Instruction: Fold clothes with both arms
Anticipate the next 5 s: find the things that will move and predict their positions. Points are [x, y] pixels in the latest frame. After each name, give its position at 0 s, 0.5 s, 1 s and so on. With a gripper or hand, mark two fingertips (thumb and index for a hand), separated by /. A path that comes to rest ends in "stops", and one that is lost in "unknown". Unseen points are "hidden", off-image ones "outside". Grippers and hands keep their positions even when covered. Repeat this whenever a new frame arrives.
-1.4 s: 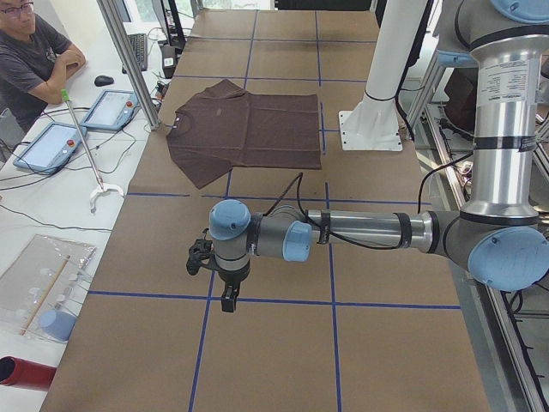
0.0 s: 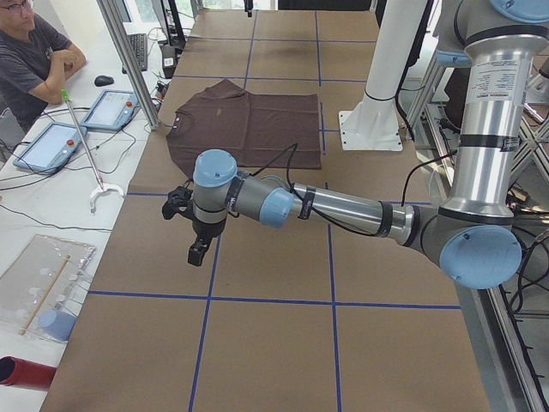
human hand on the left: [65, 55]/[74, 62] [56, 45]/[61, 47] [46, 36]/[48, 32] [38, 28]/[37, 21] [36, 29]/[35, 20] [33, 29]/[33, 20] [33, 29]/[33, 20] [33, 29]/[32, 20] [30, 30]/[30, 21] [28, 30]/[28, 22] [24, 30]/[27, 24]
robot's left gripper: [198, 263]/[213, 238] [185, 244]/[202, 220] [185, 238]/[202, 215] [184, 236]/[202, 214] [183, 235]/[201, 213] [183, 235]/[201, 213] [183, 234]/[201, 212] stops
robot's right gripper: [251, 19]/[248, 14] [235, 40]/[235, 34] [224, 64]/[226, 57] [227, 79]/[228, 71] [229, 82]/[230, 73] [228, 83]/[230, 75] [228, 84]/[229, 76] [227, 83]/[227, 81] [227, 82]/[227, 82] [227, 84]/[228, 79] [228, 85]/[229, 76]

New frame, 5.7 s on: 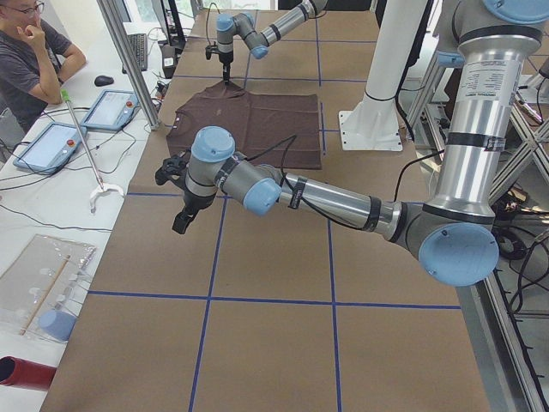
human hand on the left: [19, 31]/[25, 26] [32, 30]/[35, 23] [44, 33]/[46, 26] [53, 43]/[58, 41] [61, 52]/[70, 56] [63, 54]/[72, 58] [63, 54]/[71, 58] [64, 55]/[72, 57] [65, 56]/[72, 56] [64, 59]/[72, 58] [61, 67]/[70, 66]
robot's left gripper: [181, 231]/[200, 209] [181, 232]/[199, 210] [181, 232]/[199, 210] [181, 232]/[199, 210] [181, 231]/[199, 209] [180, 216]/[195, 194] [198, 179]/[206, 159] [197, 181]/[201, 162] [199, 184]/[202, 168] [199, 190]/[203, 174] [199, 192]/[202, 177]
robot's right gripper: [228, 86]/[229, 79] [226, 85]/[227, 82] [220, 82]/[220, 82] [214, 89]/[214, 89] [214, 103]/[214, 101] [216, 104]/[216, 96] [232, 84]/[235, 74] [238, 72]/[241, 63] stops

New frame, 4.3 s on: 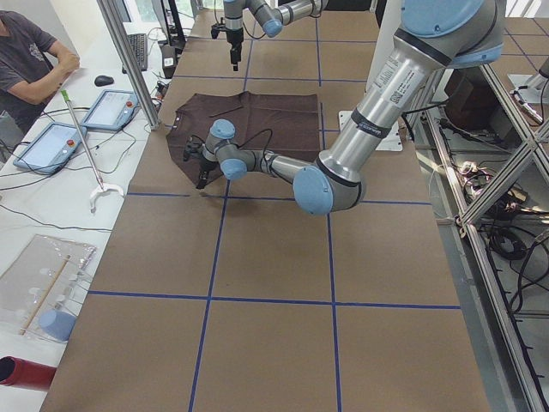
human hand on the left: [65, 57]/[73, 55] [62, 64]/[71, 63] [60, 72]/[68, 71] [58, 76]/[67, 76] stops
robot's left gripper: [199, 188]/[202, 171] [199, 192]/[203, 176] [199, 192]/[202, 178] [199, 189]/[201, 181] [201, 181]/[201, 181] [203, 154]/[203, 154] [210, 143]/[210, 142] [210, 140]/[210, 139] [210, 138]/[210, 137] [210, 140]/[211, 132] [217, 137]/[218, 121]

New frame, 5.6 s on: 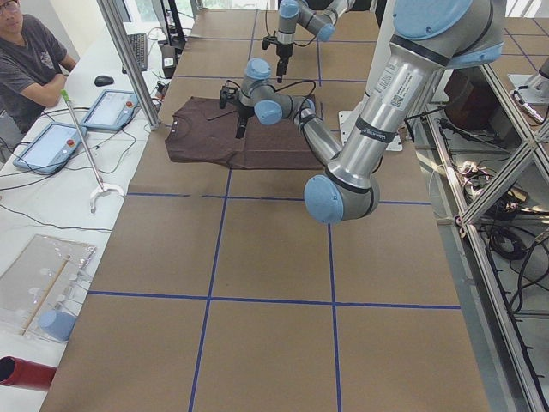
robot's left gripper: [238, 138]/[241, 121] [241, 136]/[244, 119] [241, 136]/[244, 119] [241, 136]/[244, 119] [241, 137]/[244, 120] [240, 138]/[244, 121] [258, 147]/[258, 129] [297, 163]/[291, 147] [316, 170]/[308, 154] [320, 172]/[313, 158] [319, 171]/[314, 162]
robot's right gripper: [280, 84]/[284, 76] [302, 94]/[305, 85] [309, 100]/[312, 91] [311, 101]/[313, 92] [313, 101]/[314, 95] [314, 98]/[314, 97] [314, 95]/[314, 95] [314, 94]/[314, 94] [313, 93]/[313, 93] stops

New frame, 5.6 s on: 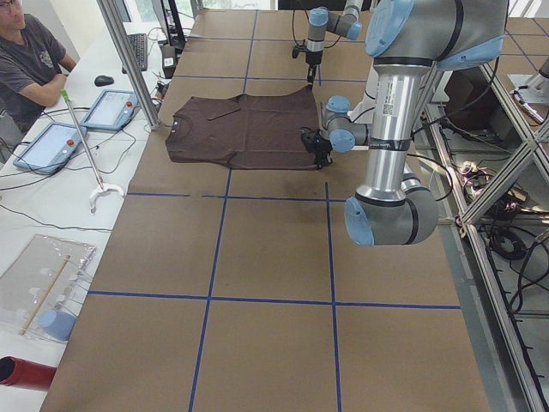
dark brown T-shirt: [245, 130] [247, 129] [253, 128] [265, 126] [273, 127] [272, 128] [264, 129] [256, 130] [251, 130] [246, 131] [245, 131]
robot's left gripper: [319, 169]/[316, 164] [319, 163]/[318, 162] [324, 153]/[323, 152] [345, 134]/[345, 133] [351, 129]/[351, 128] [324, 132]/[324, 131] [292, 137]/[292, 137] [266, 146]/[266, 146] [241, 159]/[241, 158] [227, 155]/[227, 154] [222, 153]/[222, 152]
robot's right gripper: [311, 90]/[311, 90] [311, 89]/[311, 89] [315, 84]/[315, 83] [333, 74]/[333, 74] [330, 70]/[330, 70] [308, 72]/[308, 72] [280, 75]/[280, 75] [262, 77]/[262, 77] [242, 81]/[242, 81] [232, 84]/[232, 84] [229, 84]/[229, 84]

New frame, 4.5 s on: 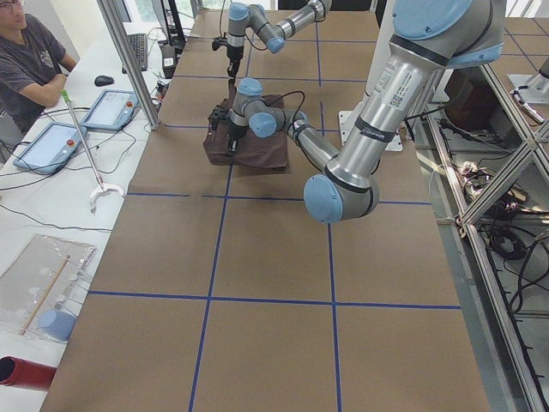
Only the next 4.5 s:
robot's left gripper: [227, 155]/[227, 155] [222, 153]/[222, 152] [220, 155]/[220, 154] [219, 154]/[219, 153] [218, 154]/[220, 142] [219, 156]/[221, 140] stops
robot's right gripper: [233, 84]/[233, 84] [230, 84]/[230, 84] [227, 85]/[227, 85] [226, 85]/[226, 85] [228, 85]/[232, 80] [253, 83]/[256, 76] [273, 93]/[274, 85] [274, 100]/[275, 92] [273, 101]/[274, 97] [274, 99]/[274, 99]

